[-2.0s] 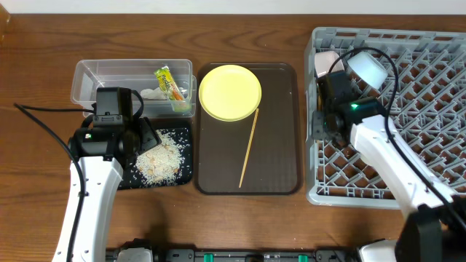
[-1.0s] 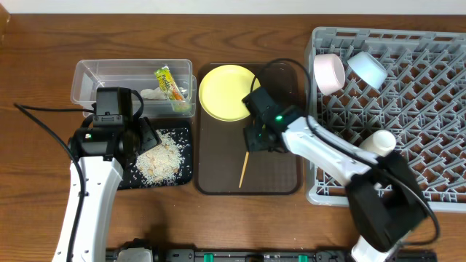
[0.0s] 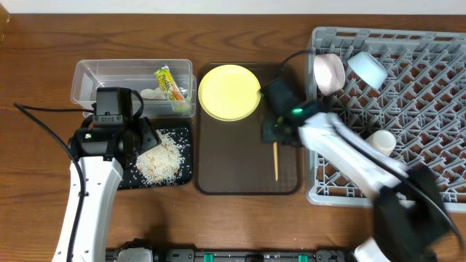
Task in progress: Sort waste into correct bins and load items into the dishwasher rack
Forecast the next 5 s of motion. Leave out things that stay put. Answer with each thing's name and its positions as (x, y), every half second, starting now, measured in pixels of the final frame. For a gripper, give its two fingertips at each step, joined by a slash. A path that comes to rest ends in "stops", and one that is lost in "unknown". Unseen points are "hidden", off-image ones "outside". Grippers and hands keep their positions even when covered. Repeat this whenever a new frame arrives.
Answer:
wooden chopstick: (275, 140) (296, 139) (316, 138) (325, 140) stops
yellow plate: (230, 92) (230, 92) (230, 92) (230, 92) (230, 92) (230, 92) (231, 98) (245, 118) (250, 127) stops
left gripper: (138, 138)/(120, 138) (138, 138)/(120, 138) (138, 138)/(120, 138) (138, 137)/(120, 137) (167, 123)/(149, 120) (210, 112)/(192, 105) (225, 114)/(214, 108) (237, 131)/(230, 127) (223, 131)/(205, 123) (159, 121)/(138, 121) (157, 121)/(136, 121)
right gripper: (273, 130)/(277, 128) (293, 128)/(298, 127) (314, 126)/(318, 125) (322, 124)/(331, 123) (336, 121)/(350, 120) (345, 119)/(360, 119) (345, 119)/(360, 119) (341, 115)/(359, 114) (321, 108)/(339, 106) (278, 118)/(291, 111) (275, 119)/(280, 116)

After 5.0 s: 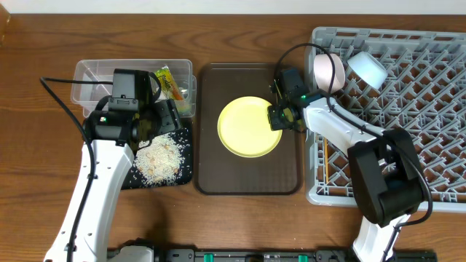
wooden chopstick: (325, 142) (325, 142) (325, 142) (325, 142) (325, 142) (325, 142) (327, 142) (334, 144) stops
yellow plate: (250, 127) (291, 98) (361, 101) (368, 116) (360, 119) (358, 119) (359, 120) (365, 120) stops
right gripper: (275, 119)/(280, 116) (323, 102)/(328, 100) (379, 109)/(384, 107) (370, 114)/(378, 112) (349, 101)/(363, 100) (315, 108)/(331, 105) (313, 112)/(323, 110) (320, 113)/(327, 110) (318, 111)/(328, 108) (308, 112)/(321, 109) (296, 123)/(309, 118)

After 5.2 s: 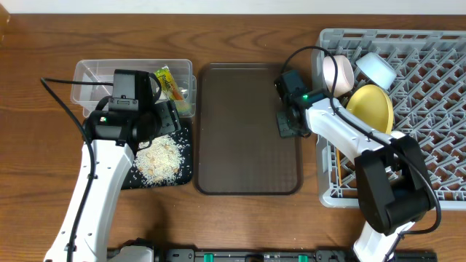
left gripper: (157, 121)/(136, 121) (157, 121)/(136, 121) (157, 121)/(136, 121) (157, 121)/(136, 121) (157, 121)/(136, 121) (157, 121)/(136, 121) (160, 126)/(132, 126) (164, 133)/(126, 133) (164, 142)/(116, 140) (162, 151)/(106, 146) (162, 151)/(106, 146)
right gripper: (291, 127)/(304, 122) (293, 127)/(304, 122) (293, 128)/(304, 123) (295, 129)/(303, 125) (298, 129)/(304, 126) (299, 128)/(305, 125) (322, 125)/(337, 124) (350, 122)/(377, 122) (361, 137)/(401, 137) (360, 159)/(412, 159) (360, 159)/(412, 159)

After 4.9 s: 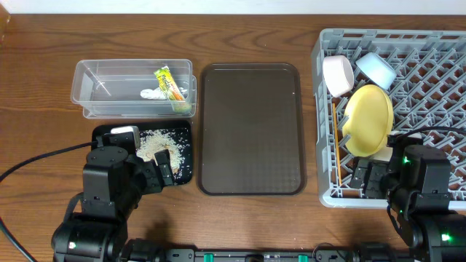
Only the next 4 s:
right gripper: (360, 159)/(412, 159) (353, 157)/(403, 155) (344, 154)/(392, 150) (336, 151)/(382, 145) stops

